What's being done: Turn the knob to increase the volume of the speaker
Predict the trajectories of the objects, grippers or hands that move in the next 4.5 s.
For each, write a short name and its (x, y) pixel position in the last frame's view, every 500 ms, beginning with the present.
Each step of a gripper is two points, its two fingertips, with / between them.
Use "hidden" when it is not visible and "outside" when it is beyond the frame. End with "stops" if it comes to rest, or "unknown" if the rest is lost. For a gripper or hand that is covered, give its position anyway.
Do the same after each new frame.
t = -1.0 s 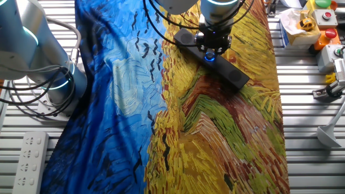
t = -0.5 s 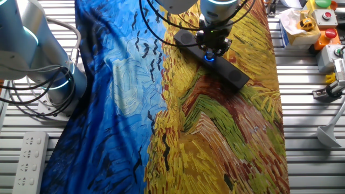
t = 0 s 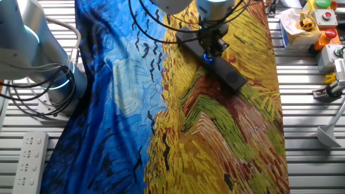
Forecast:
black robot gripper: (207, 53)/(213, 57) (208, 53)/(212, 58) (209, 52)/(210, 58) (209, 51)/(209, 59) (209, 46)/(210, 55) (210, 39)/(213, 47) (208, 38)/(215, 45) (209, 48)/(219, 54) (213, 69)/(224, 74) (214, 77)/(225, 82)

